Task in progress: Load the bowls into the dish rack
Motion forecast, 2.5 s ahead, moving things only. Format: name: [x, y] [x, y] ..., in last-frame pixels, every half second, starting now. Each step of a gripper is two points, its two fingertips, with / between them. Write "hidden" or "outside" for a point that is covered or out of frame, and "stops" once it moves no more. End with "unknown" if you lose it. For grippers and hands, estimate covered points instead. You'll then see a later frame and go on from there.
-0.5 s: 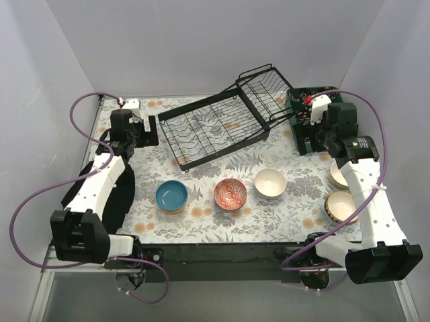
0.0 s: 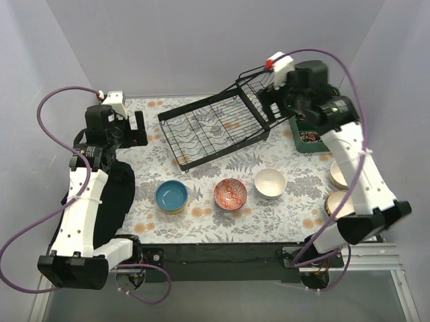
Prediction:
robot's left gripper: [117, 135]/[145, 133] [96, 168]/[124, 161] [88, 173]/[117, 164] [88, 178]/[117, 169] stops
robot's right gripper: [262, 109]/[284, 93] [199, 131]/[213, 116] [172, 147]/[185, 135] [166, 148]/[177, 138] [171, 155]/[178, 149] [176, 163]/[179, 160]

